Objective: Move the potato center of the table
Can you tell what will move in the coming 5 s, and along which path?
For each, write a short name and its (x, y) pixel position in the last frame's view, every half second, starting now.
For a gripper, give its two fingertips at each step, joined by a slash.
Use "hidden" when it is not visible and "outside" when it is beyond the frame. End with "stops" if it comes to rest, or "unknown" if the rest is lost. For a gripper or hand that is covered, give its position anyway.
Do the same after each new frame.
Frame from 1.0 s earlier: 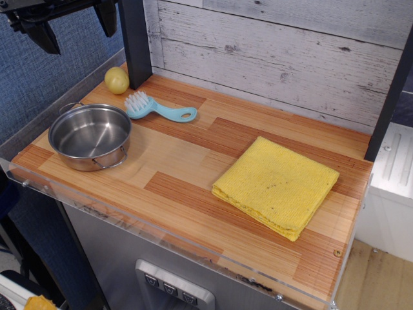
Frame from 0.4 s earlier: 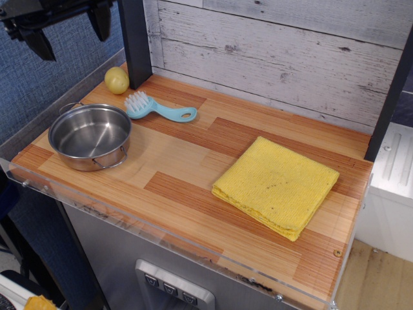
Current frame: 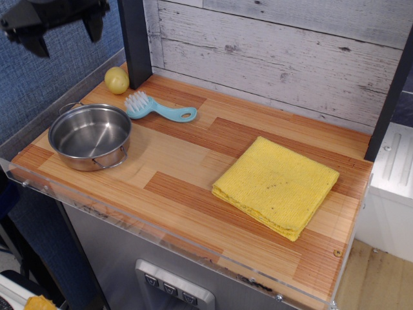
yellow potato: (117, 80) (117, 80) (117, 80) (112, 80) (107, 79) (108, 75) (105, 58) (110, 32) (123, 3) (172, 45) (204, 101)
black robot gripper: (46, 57)/(96, 42) (63, 68)/(108, 58) (77, 74)/(118, 67) (85, 86)/(121, 80) (92, 97)/(123, 92) (97, 98)/(120, 94) (94, 81)/(117, 77) (100, 58)/(125, 54) (114, 31)/(141, 26) (158, 79)/(187, 80) (185, 140)/(212, 143)

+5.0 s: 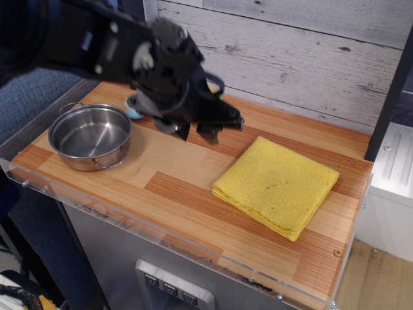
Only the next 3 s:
yellow potato: (204, 101) (218, 145) (223, 165) hidden (203, 171) (206, 172) (206, 172)
black robot gripper: (185, 140)/(212, 143) (195, 176)/(219, 183) (200, 192)/(223, 201) (187, 191)/(225, 206) (168, 164)/(212, 178) (135, 116)/(185, 125) (107, 65)/(163, 70)

